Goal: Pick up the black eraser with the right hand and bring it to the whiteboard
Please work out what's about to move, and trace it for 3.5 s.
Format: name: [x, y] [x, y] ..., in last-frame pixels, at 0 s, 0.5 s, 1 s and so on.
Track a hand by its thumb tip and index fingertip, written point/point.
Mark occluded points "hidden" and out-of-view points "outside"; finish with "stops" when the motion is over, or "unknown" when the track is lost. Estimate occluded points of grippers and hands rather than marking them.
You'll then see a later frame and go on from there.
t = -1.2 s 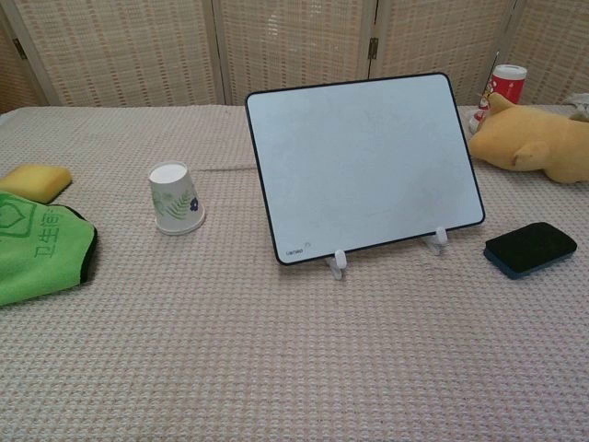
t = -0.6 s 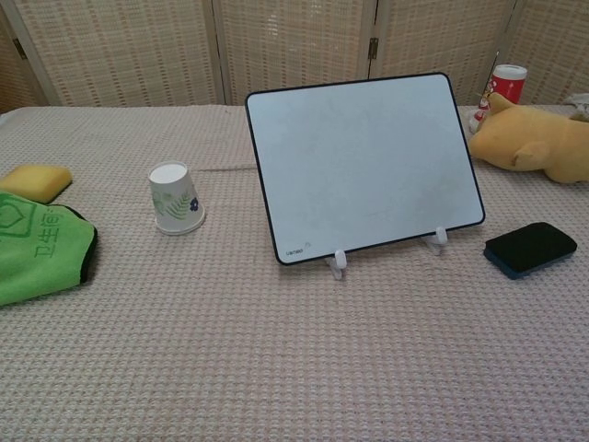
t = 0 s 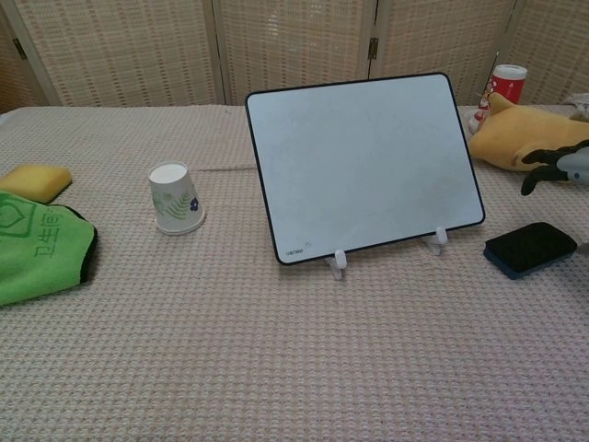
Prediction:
black and blue eraser: [530, 250] [530, 250] [529, 249] [526, 241] [484, 165] [431, 143] [412, 138] [410, 140]
right robot hand: [579, 250]/[526, 192] [571, 255]/[511, 215] [561, 255]/[512, 227] [556, 250]/[514, 224] [496, 185]/[476, 143] [440, 165]/[426, 122] [420, 159]/[406, 112] [420, 161]/[404, 108]

